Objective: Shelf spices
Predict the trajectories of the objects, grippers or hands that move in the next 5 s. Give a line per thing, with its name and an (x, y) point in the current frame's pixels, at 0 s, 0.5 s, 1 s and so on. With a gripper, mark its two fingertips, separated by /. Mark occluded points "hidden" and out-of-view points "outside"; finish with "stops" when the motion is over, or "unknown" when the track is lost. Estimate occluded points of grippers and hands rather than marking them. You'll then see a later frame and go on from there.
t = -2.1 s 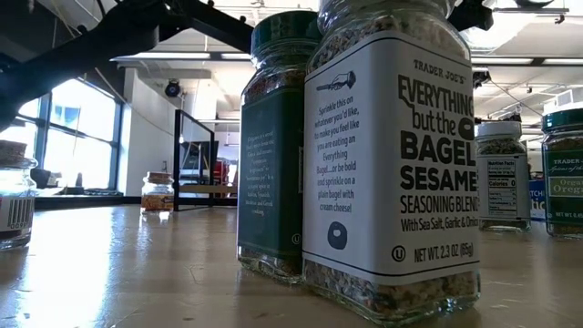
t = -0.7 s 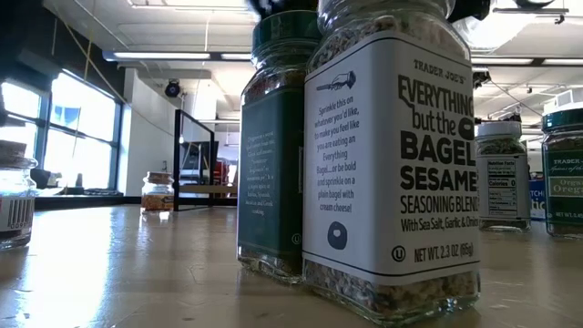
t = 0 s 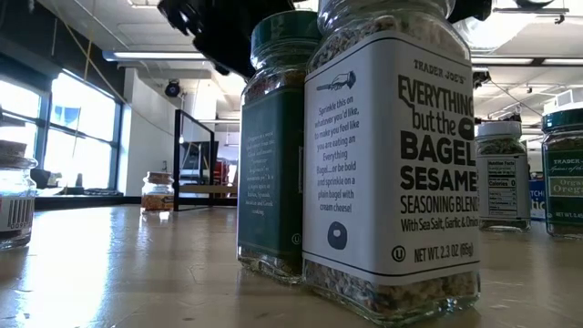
white-lidded seasoning jar: hidden hidden hidden hidden hidden hidden hidden hidden (255, 149) (207, 120) (199, 151)
robot's left gripper: (295, 110)/(271, 87) (319, 128)/(290, 116) (309, 103)/(287, 86) (285, 160)/(316, 133) (279, 201)/(324, 190) (272, 202)/(314, 194) (278, 168)/(266, 161) (278, 210)/(274, 215) (247, 180)/(248, 168) (168, 89)/(202, 69) (155, 116)/(204, 105)

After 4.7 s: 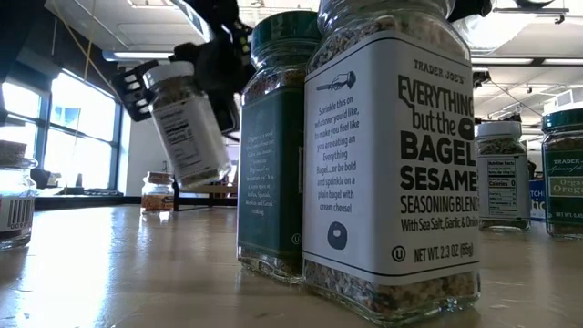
white-lidded seasoning jar: (187, 126) (207, 169) (212, 169) (216, 169) (216, 169) (225, 168) (240, 168) hidden hidden hidden hidden
robot's left gripper: (149, 101)/(188, 89) (170, 121)/(220, 108) (197, 81)/(220, 40) (238, 59)/(197, 38) (246, 131)/(191, 114) (246, 139)/(202, 123) (264, 140)/(247, 128) (271, 154)/(274, 144) (290, 150)/(299, 142) (304, 142)/(290, 135) (327, 128)/(304, 124)

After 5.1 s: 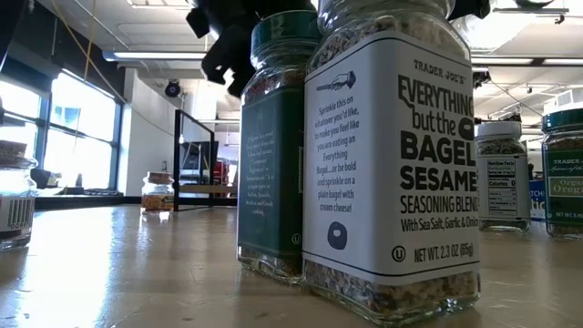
robot's left gripper: (322, 135)/(297, 132) (312, 153)/(291, 147) (313, 111)/(313, 101) (320, 121)/(326, 115) (329, 135)/(335, 135) (321, 110)/(330, 108) (308, 141)/(312, 140) (305, 150)/(305, 150) (312, 168)/(312, 168) (313, 162)/(313, 162) (324, 159)/(324, 159)

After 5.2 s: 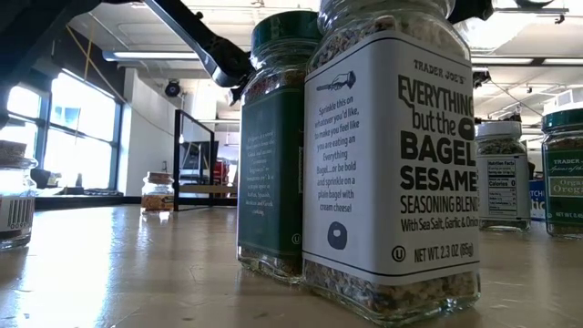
robot's left gripper: (322, 162)/(322, 162) (330, 157)/(330, 157) (323, 142)/(323, 142) (327, 118)/(338, 113) (326, 131)/(344, 127) (331, 140)/(348, 137) (336, 145)/(353, 142) (340, 142)/(352, 140) (347, 140)/(356, 139) (345, 140)/(354, 140) (340, 136)/(350, 136)

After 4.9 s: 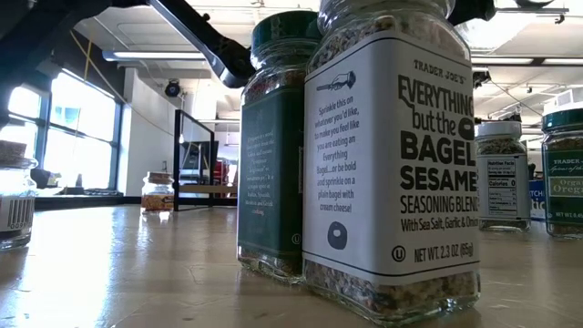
robot's left gripper: (340, 139)/(350, 139) (343, 128)/(353, 126) (342, 137)/(348, 136) (340, 128)/(343, 128) (343, 127)/(345, 126) (339, 154)/(339, 154) (326, 154)/(326, 154) (327, 154)/(327, 154) (329, 151)/(330, 151) (327, 142)/(327, 142) (291, 67)/(291, 67)
robot's right gripper: (419, 20)/(430, 35) (419, 20)/(430, 35) (419, 20)/(430, 35) (419, 20)/(430, 35) (419, 20)/(430, 35) (420, 20)/(430, 35) (420, 20)/(430, 35) (420, 20)/(430, 35) (419, 20)/(430, 35) (419, 19)/(430, 35) outside

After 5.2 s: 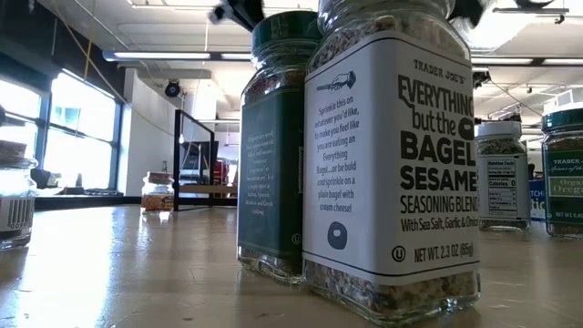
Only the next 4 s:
white-lidded seasoning jar: (501, 176) (501, 176) (501, 176) (501, 176) (501, 176) (501, 176) (497, 155) (491, 123) hidden
robot's left gripper: (264, 38)/(264, 38) (203, 10)/(203, 10) (196, 9)/(196, 9) (197, 8)/(197, 8) (197, 8)/(197, 8) (197, 8)/(197, 8) (197, 7)/(197, 7) (202, 4)/(202, 4) outside
robot's right gripper: (526, 4)/(475, 29) (509, 68)/(455, 88) (534, 98)/(483, 115) (514, 76)/(533, 100) (477, 104)/(522, 119) (469, 146)/(522, 151) (482, 152)/(515, 155) (444, 30)/(454, 51) outside/(331, 12)

